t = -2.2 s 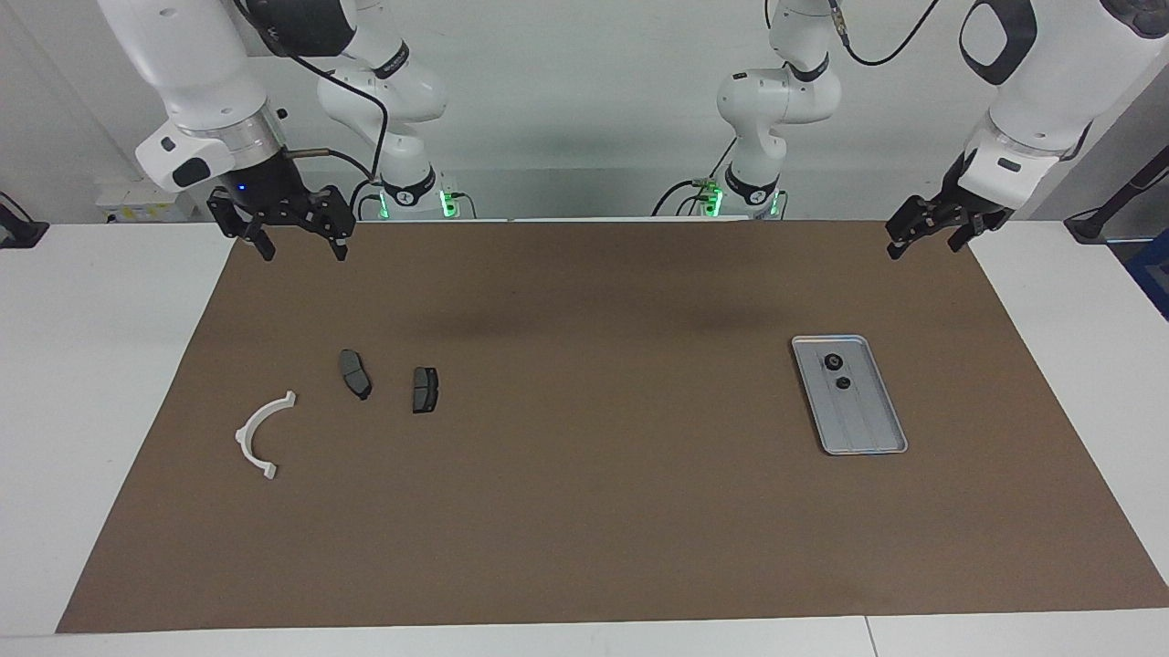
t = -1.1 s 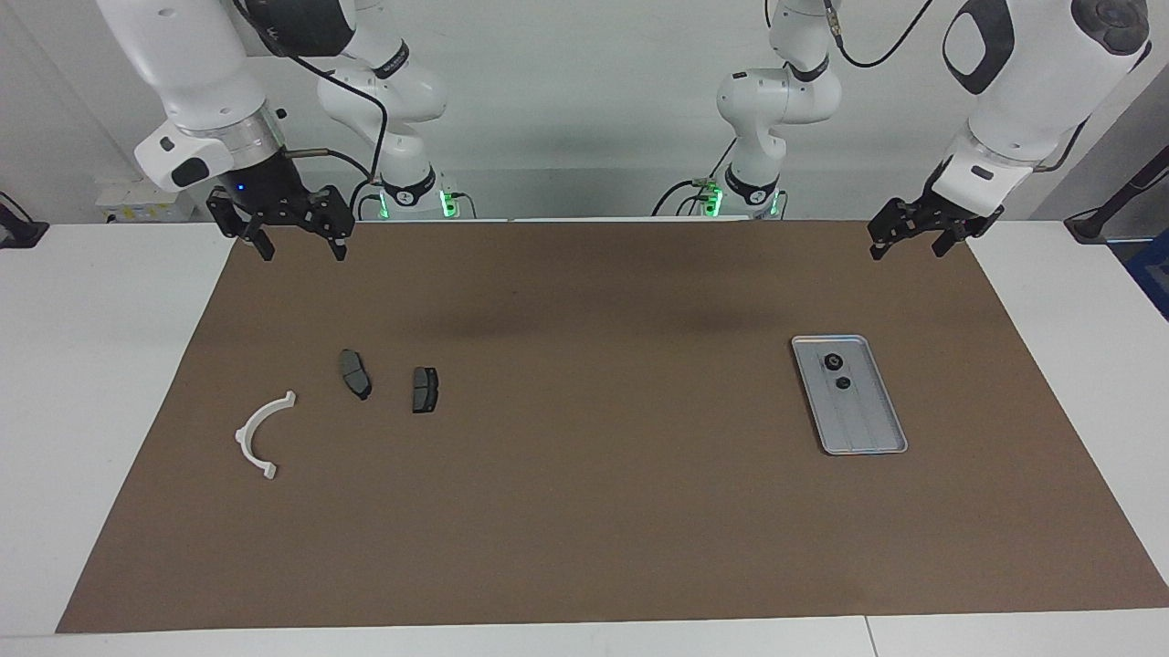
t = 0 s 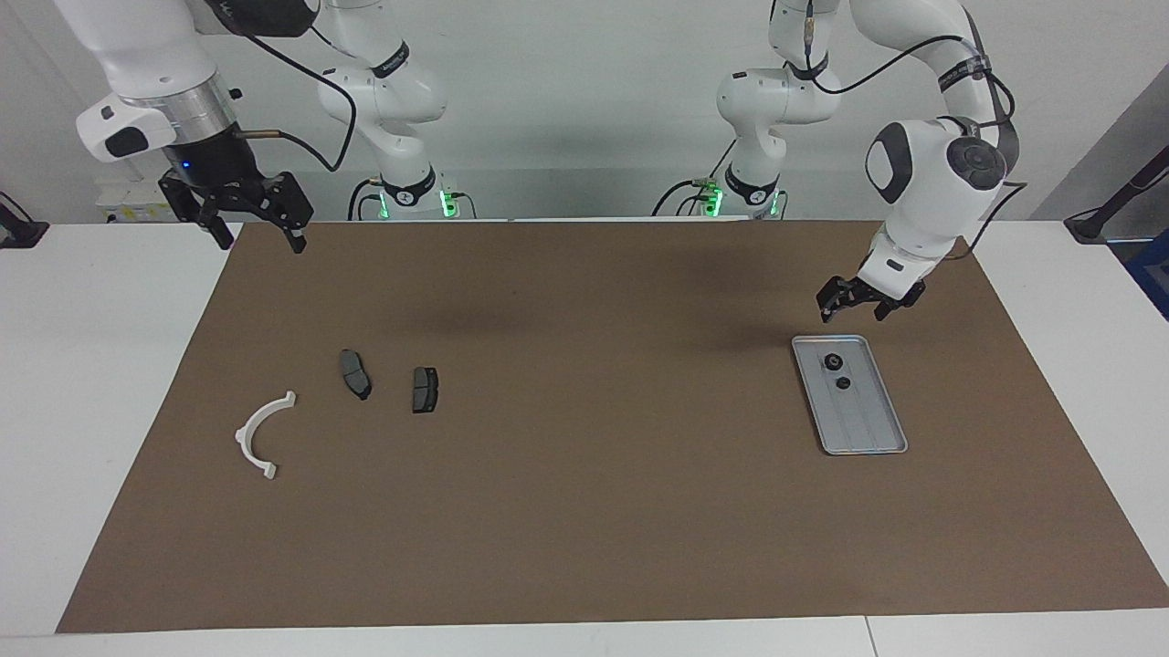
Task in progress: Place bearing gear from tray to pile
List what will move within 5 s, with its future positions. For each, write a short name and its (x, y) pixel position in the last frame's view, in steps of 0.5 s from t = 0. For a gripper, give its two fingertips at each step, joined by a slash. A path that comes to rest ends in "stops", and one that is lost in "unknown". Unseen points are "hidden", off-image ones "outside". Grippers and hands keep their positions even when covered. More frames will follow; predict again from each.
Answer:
larger black bearing gear: (833, 361) (833, 361) (833, 361) (833, 361) (833, 361) (834, 360) (826, 358) (752, 361) (678, 364) (612, 367) (616, 367)
robot's left gripper: (829, 319)/(878, 316) (838, 331)/(886, 328) (829, 352)/(875, 349) (823, 364)/(868, 362) (822, 366)/(860, 364) (826, 365)/(843, 364) (840, 361)/(856, 358) (686, 351)/(703, 345) (602, 360)/(618, 353) (606, 374)/(622, 368) (608, 375)/(623, 368)
robot's right gripper: (230, 245)/(298, 248) (231, 233)/(300, 236) (229, 233)/(298, 236) (234, 230)/(303, 233) (241, 228)/(310, 230) (249, 231)/(317, 232) (284, 227)/(351, 228) (341, 270)/(403, 273) (333, 307)/(392, 313) stops

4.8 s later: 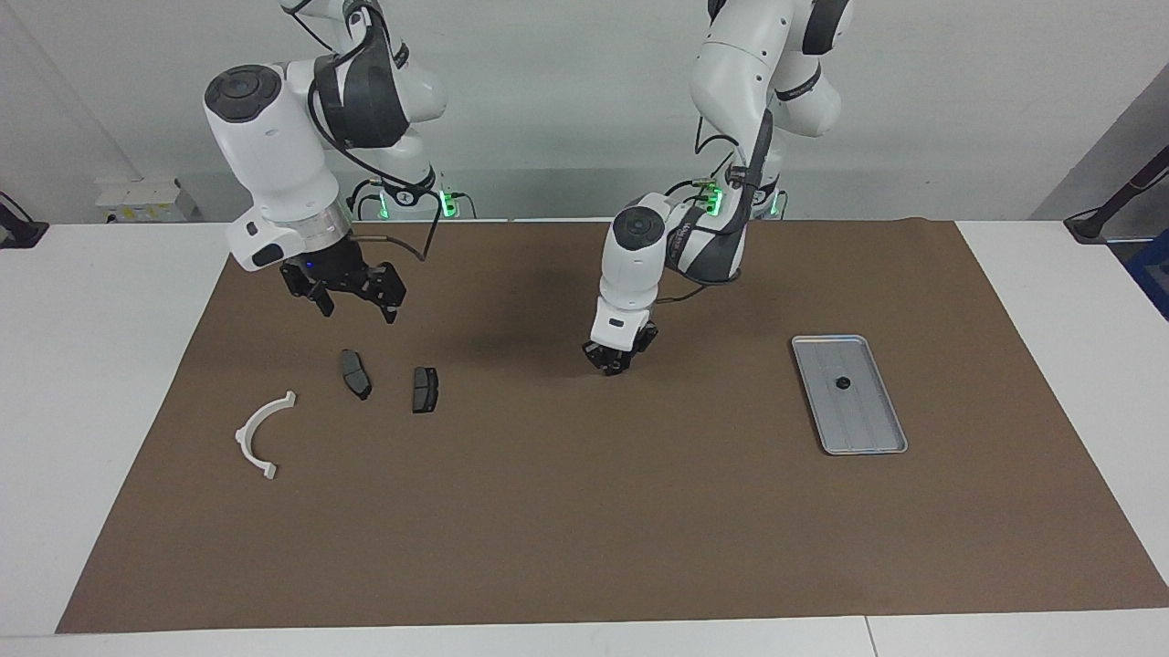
larger black bearing gear: (616, 367) (616, 367) (616, 367) (616, 367) (616, 367) (616, 367) (616, 367) (616, 367) (616, 367) (614, 369) (529, 376)
robot's left gripper: (608, 374)/(623, 368) (607, 376)/(623, 369) (624, 385)/(662, 368) (797, 353)/(843, 342) (831, 375)/(874, 369) (844, 379)/(885, 374) (840, 385)/(880, 380) (835, 386)/(872, 381) (834, 386)/(866, 381) (837, 387)/(848, 385) (863, 378)/(875, 376)
robot's right gripper: (332, 312)/(390, 319) (337, 315)/(394, 321) (351, 314)/(407, 321) (465, 310)/(515, 327) (542, 331)/(587, 353) (584, 358)/(624, 385) (594, 365)/(635, 390) (597, 360)/(638, 380) (603, 365)/(631, 378) (608, 370)/(623, 377) (536, 375)/(554, 382)

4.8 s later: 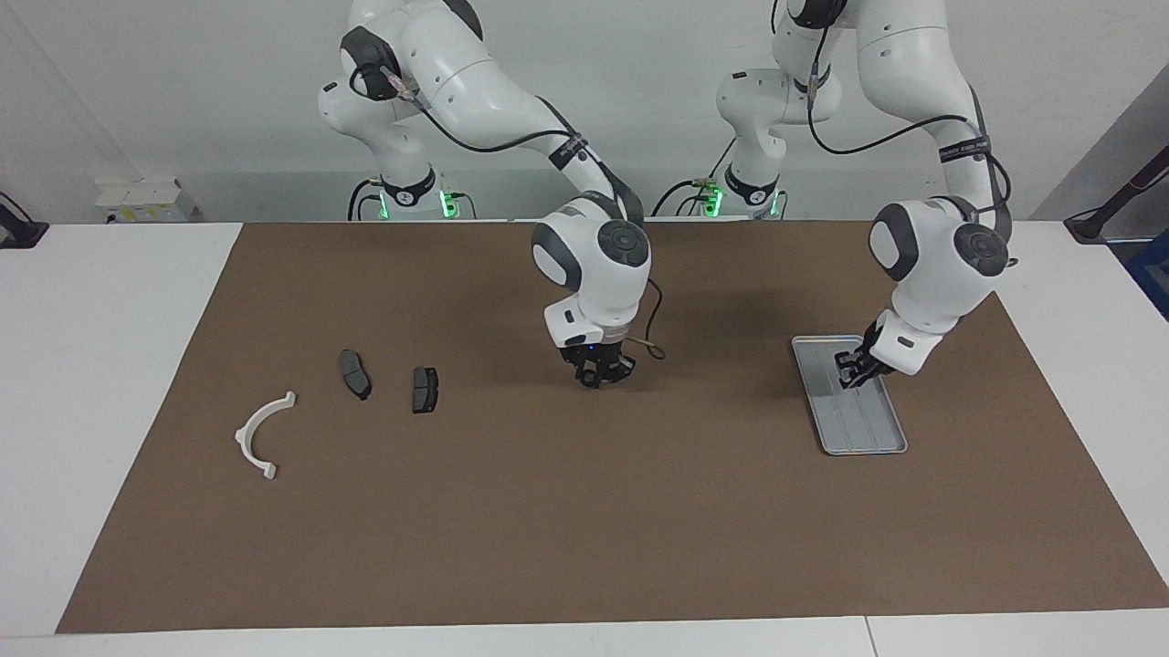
larger black bearing gear: (590, 378) (445, 373) (368, 425) (338, 466) (341, 481) stops
smaller black bearing gear: (846, 381) (811, 373) (676, 358) (606, 360) (605, 371) stops
robot's left gripper: (848, 385)/(859, 383) (827, 376)/(838, 372) (645, 344)/(656, 339) (608, 373)/(619, 368) (602, 376)/(612, 371) (602, 378)/(613, 374) (598, 384)/(629, 369) (739, 336)/(790, 316) (884, 236)/(946, 228) (907, 223)/(969, 216) (905, 232)/(965, 225)
robot's right gripper: (581, 377)/(597, 385) (443, 370)/(465, 372) (324, 434)/(347, 431) (327, 475)/(349, 473) (330, 482)/(351, 479) (313, 482)/(366, 474) (329, 457)/(387, 454) (469, 396)/(521, 412) (573, 369)/(618, 389) (586, 377)/(627, 393) (584, 376)/(625, 392)

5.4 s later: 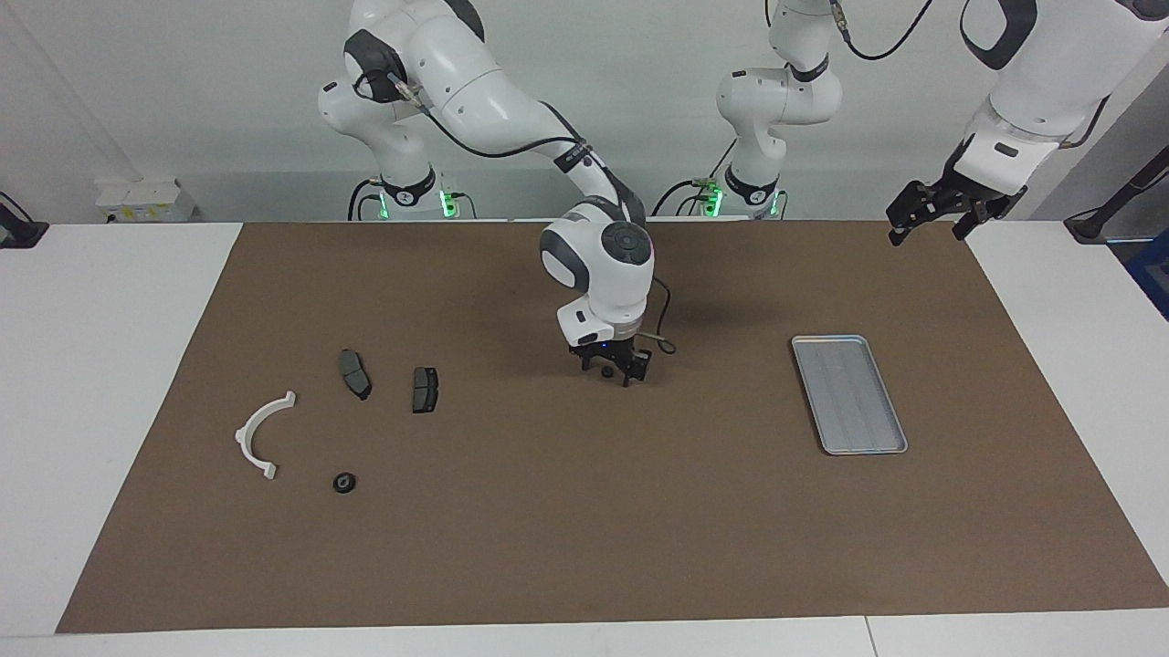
smaller black bearing gear: (606, 372) (606, 372) (565, 379) (456, 422) (394, 460) (393, 472) stops
robot's left gripper: (899, 240)/(958, 233) (895, 243)/(954, 237) (889, 239)/(947, 233) (888, 239)/(946, 233) (888, 238)/(946, 233) (880, 239)/(938, 237) (875, 240)/(933, 240) stops
robot's right gripper: (587, 369)/(625, 384) (603, 374)/(616, 379) (580, 376)/(591, 381) (432, 422)/(446, 424) (388, 471)/(401, 471) (383, 478)/(401, 478) (361, 474)/(416, 473) (338, 460)/(396, 461) (305, 303)/(370, 308) (312, 214)/(379, 218) (317, 213)/(383, 216)

